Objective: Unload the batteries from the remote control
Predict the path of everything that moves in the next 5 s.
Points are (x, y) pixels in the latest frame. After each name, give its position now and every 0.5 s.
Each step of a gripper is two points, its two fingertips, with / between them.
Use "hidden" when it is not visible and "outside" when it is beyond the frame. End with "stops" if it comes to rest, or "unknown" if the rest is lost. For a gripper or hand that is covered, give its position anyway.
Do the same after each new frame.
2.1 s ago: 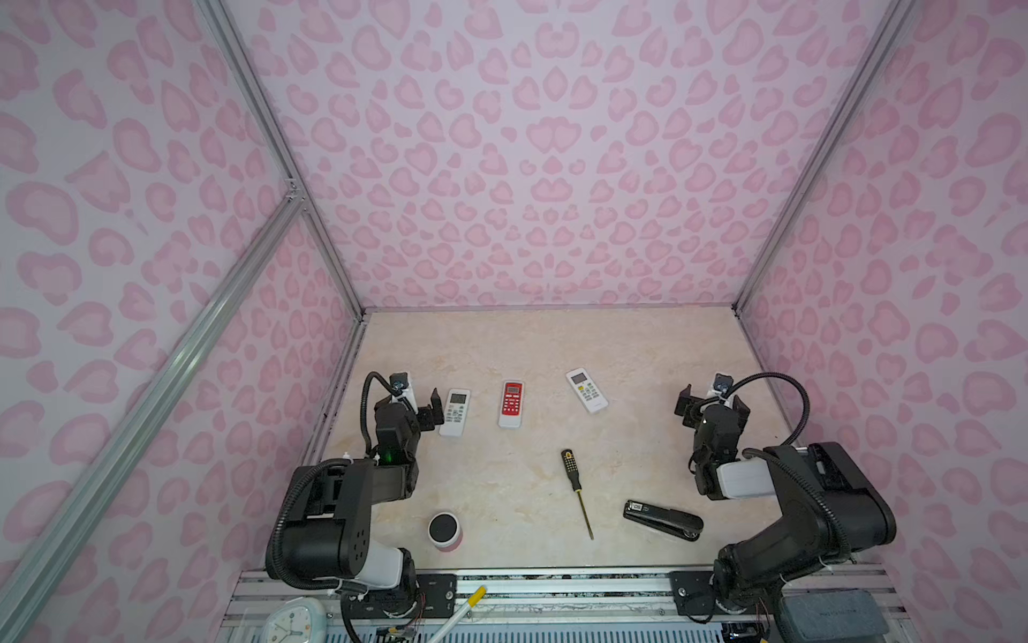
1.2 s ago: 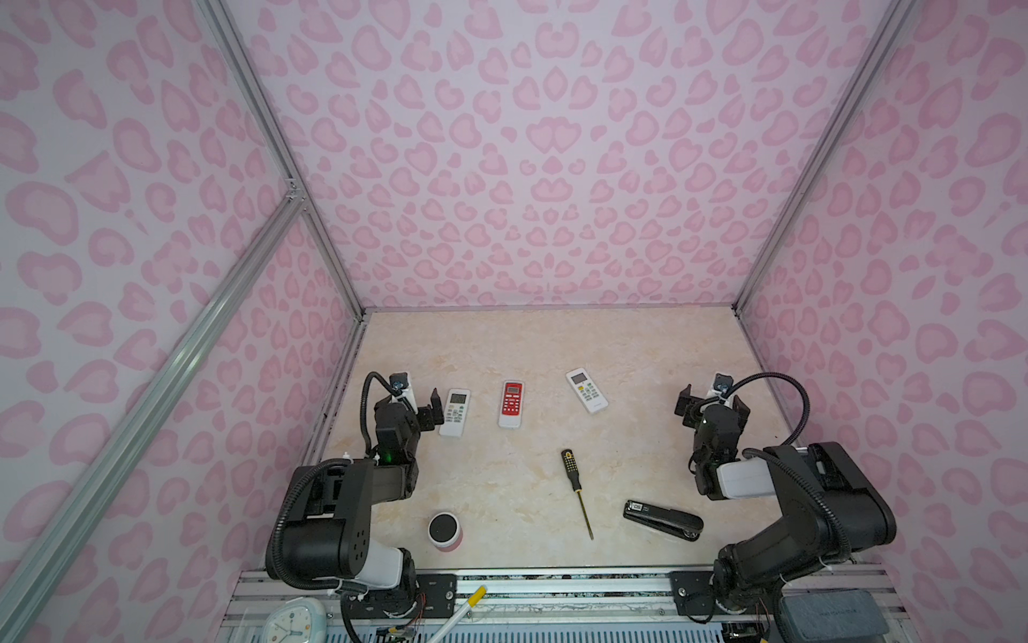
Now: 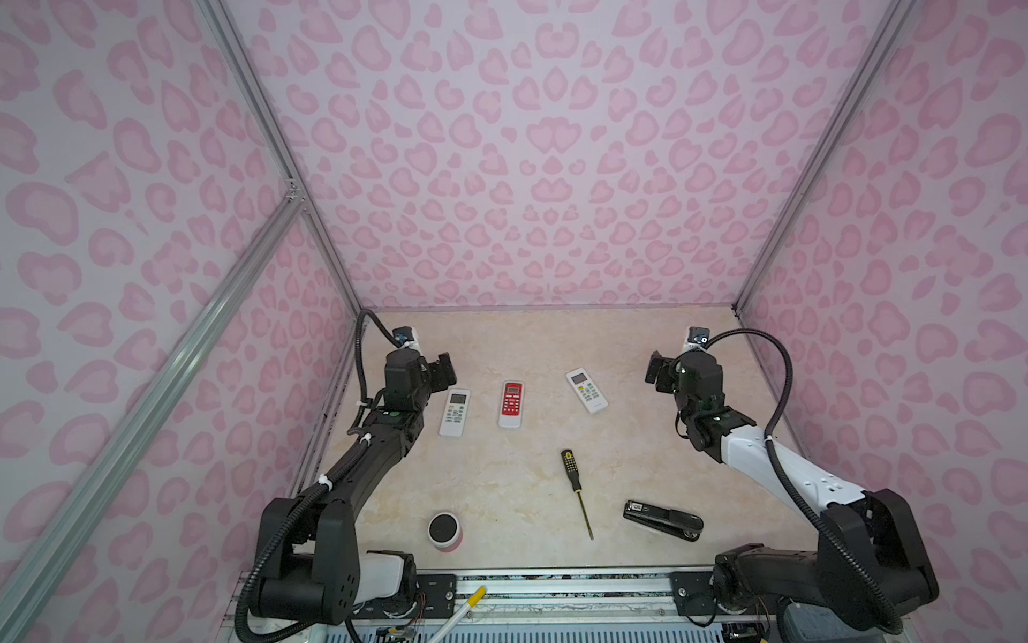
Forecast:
robot's left gripper: (414, 363)/(449, 355) (486, 392)/(521, 392) (495, 401)/(524, 402) (504, 404)/(525, 403) (513, 402)/(532, 398) (502, 400)/(529, 398) (505, 403)/(524, 404) (509, 395)/(528, 392) (517, 383)/(536, 377) stops
robot's right gripper: (654, 355)/(697, 361) (579, 408)/(615, 408) (548, 423)/(581, 423) (543, 425)/(575, 428) (533, 422)/(560, 427) (533, 421)/(558, 429) (534, 421)/(559, 429) (538, 419)/(561, 428) (529, 397)/(549, 404) (523, 394)/(536, 398) (519, 397)/(526, 398)

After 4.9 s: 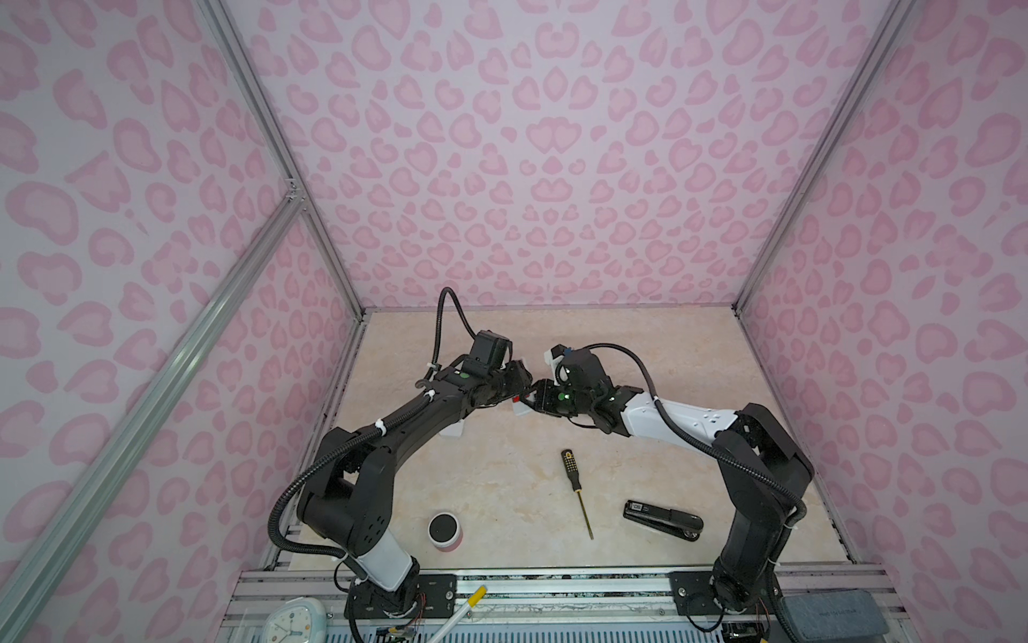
red and white remote control: (520, 387) (524, 384) (504, 386) (496, 394) (499, 402) (498, 401) (505, 397) (506, 391) (504, 384) stops
robot's left gripper: (514, 386)/(532, 378) (506, 384)/(530, 372) (486, 379)/(504, 361) (496, 397)/(508, 381) (500, 400)/(505, 391) (497, 393)/(500, 388) (495, 390)/(498, 386) (495, 378)/(497, 375) (491, 374)/(493, 371) stops
robot's right gripper: (519, 397)/(528, 399) (526, 395)/(530, 396) (527, 413)/(532, 409) (523, 420)/(528, 414) (521, 420)/(527, 411) (516, 423)/(533, 401) (530, 399)/(555, 390) (517, 391)/(533, 397) (519, 387)/(527, 393) stops

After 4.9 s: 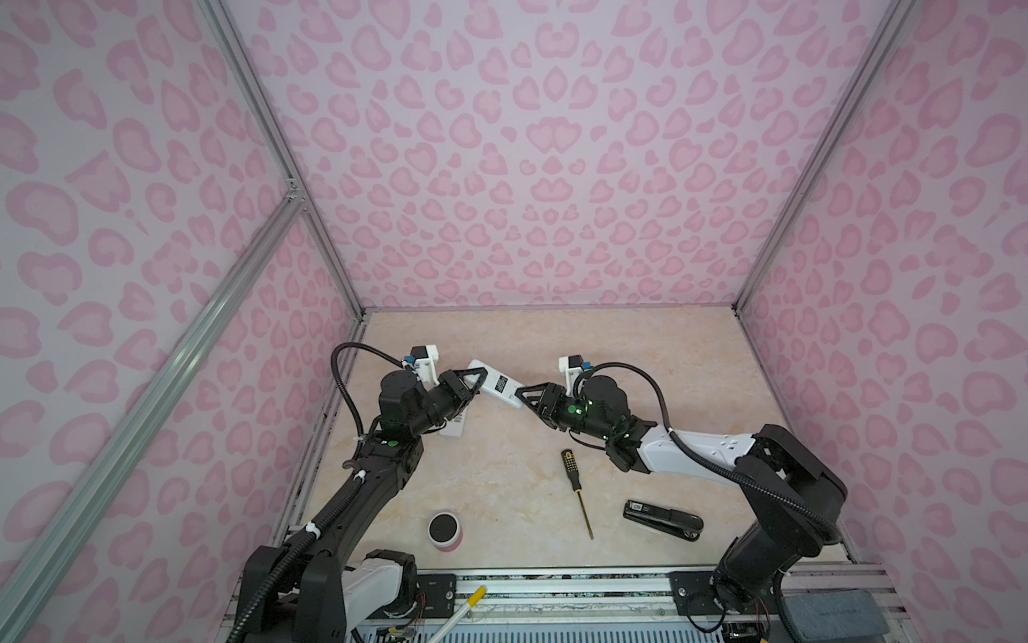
red and white remote control: (498, 384) (498, 384) (499, 384) (500, 384) (501, 385) (504, 392) (508, 400) (513, 409) (520, 418) (524, 425) (522, 428)
white battery cover: (516, 397) (517, 397) (521, 398) (526, 399) (532, 400) (549, 401) (573, 401) (598, 402) (614, 415) (620, 426) hidden
robot's left gripper: (484, 375)/(486, 371) (484, 374)/(486, 371) (484, 373)/(487, 370) (484, 375)/(486, 372) (484, 376)/(487, 373) (485, 376)/(487, 373) (487, 380)/(489, 376) (496, 393)/(499, 389) (515, 410)/(517, 406) (512, 416)/(518, 409) (502, 420)/(528, 404)
robot's right gripper: (517, 392)/(524, 400) (517, 393)/(521, 398) (514, 389)/(521, 397) (522, 394)/(526, 399) (526, 394)/(528, 398) (527, 392)/(528, 394) (525, 385)/(526, 387) (573, 384)/(574, 385) (626, 406)/(630, 407) (625, 420)/(635, 420) (573, 450)/(594, 446)

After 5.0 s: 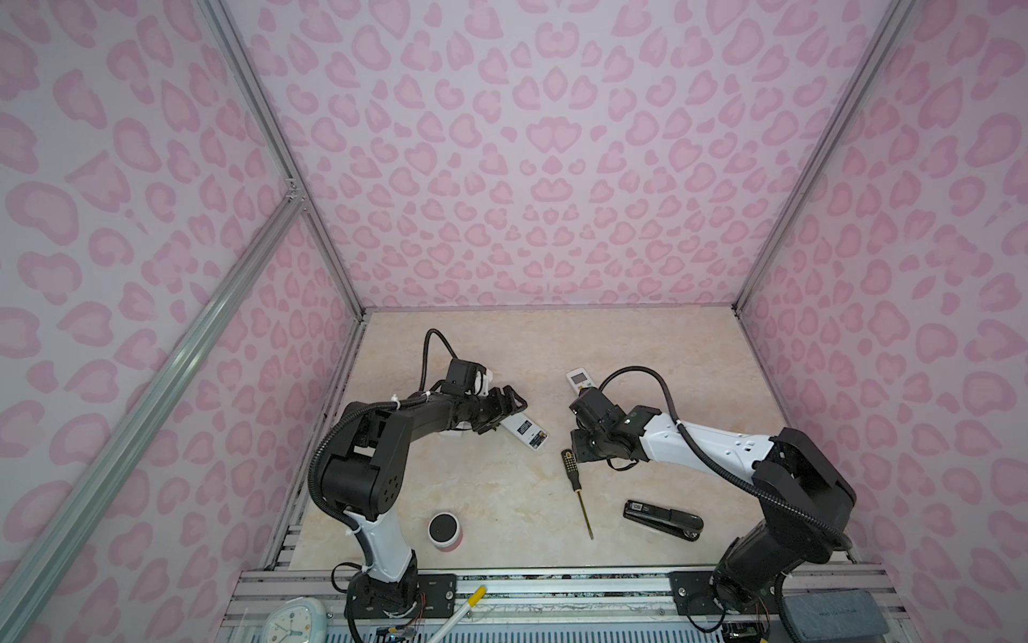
black and yellow screwdriver: (577, 487) (564, 490) (557, 490) (557, 492) (558, 492) (562, 483) (567, 438) (571, 410) (573, 397) (566, 394) (558, 396)
robot's left gripper: (503, 420)/(526, 405) (484, 417)/(516, 406) (459, 401)/(496, 396) (463, 414)/(500, 411) (461, 424)/(497, 421) (472, 426)/(506, 427) (513, 419)/(545, 429) (553, 422)/(571, 428) (569, 422)/(577, 425) (565, 420)/(565, 421) (551, 421)/(552, 421)
robot's right gripper: (575, 448)/(595, 445) (558, 460)/(578, 456) (556, 464)/(573, 461) (548, 460)/(573, 457) (548, 473)/(573, 470) (558, 463)/(564, 462) (566, 399)/(572, 401) (569, 378)/(573, 378) (577, 363)/(580, 364) (574, 358)/(586, 363) (556, 369)/(570, 374)

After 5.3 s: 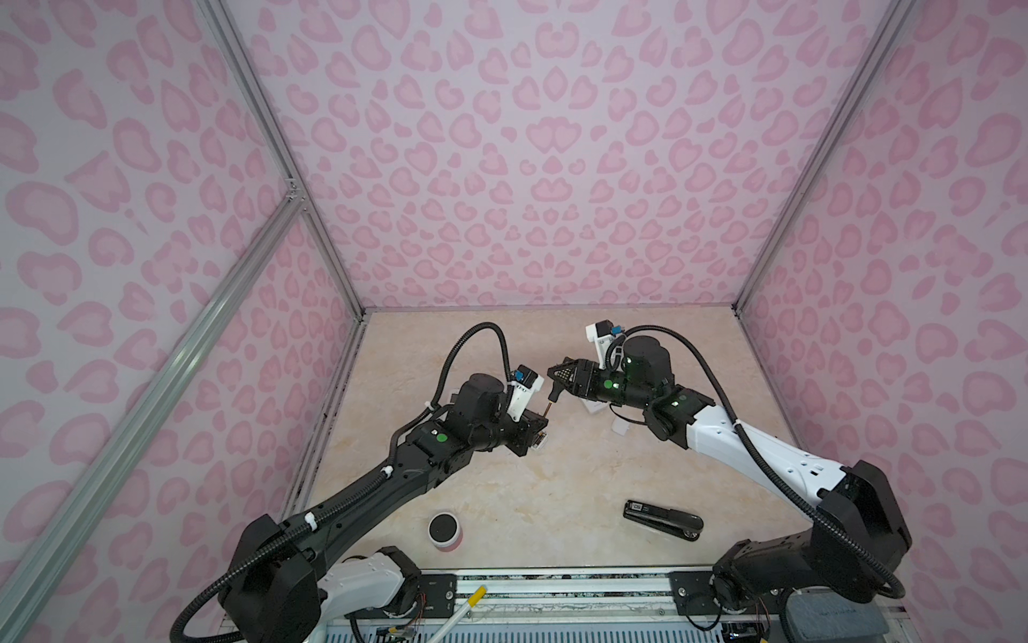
black and yellow screwdriver: (553, 397) (557, 399) (569, 398) (579, 397) (573, 401) (563, 403) (556, 404) (551, 406) stops
robot's left gripper: (546, 421)/(547, 422) (532, 415)/(549, 427) (489, 429)/(509, 424) (507, 431)/(522, 424) (520, 427)/(532, 421) (525, 430)/(535, 424) (524, 435)/(535, 428) stops
robot's right gripper: (548, 372)/(558, 375) (550, 374)/(554, 376) (575, 369)/(581, 370) (584, 370)/(590, 372) (574, 380)/(581, 380) (556, 387)/(563, 385) (549, 385)/(557, 383) (544, 386)/(552, 384) stops

